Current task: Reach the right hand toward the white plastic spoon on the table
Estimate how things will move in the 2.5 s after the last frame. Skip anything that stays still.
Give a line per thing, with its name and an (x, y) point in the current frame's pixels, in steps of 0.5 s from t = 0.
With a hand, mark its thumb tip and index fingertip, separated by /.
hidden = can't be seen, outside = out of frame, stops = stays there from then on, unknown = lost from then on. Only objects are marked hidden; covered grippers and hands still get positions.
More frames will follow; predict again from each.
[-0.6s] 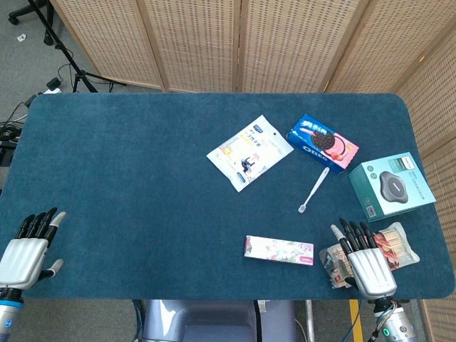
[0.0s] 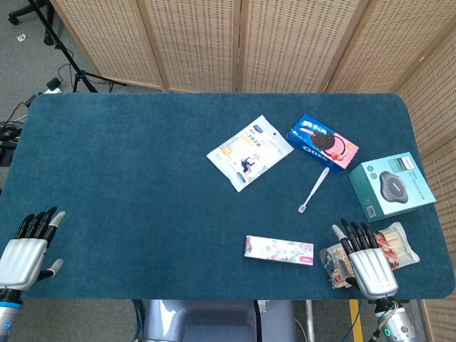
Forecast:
right robot hand: (341, 261)/(333, 226) (340, 261)/(333, 226) (336, 250)/(327, 216) (325, 229)/(313, 196) (316, 218)/(306, 188) (316, 209)/(311, 187)

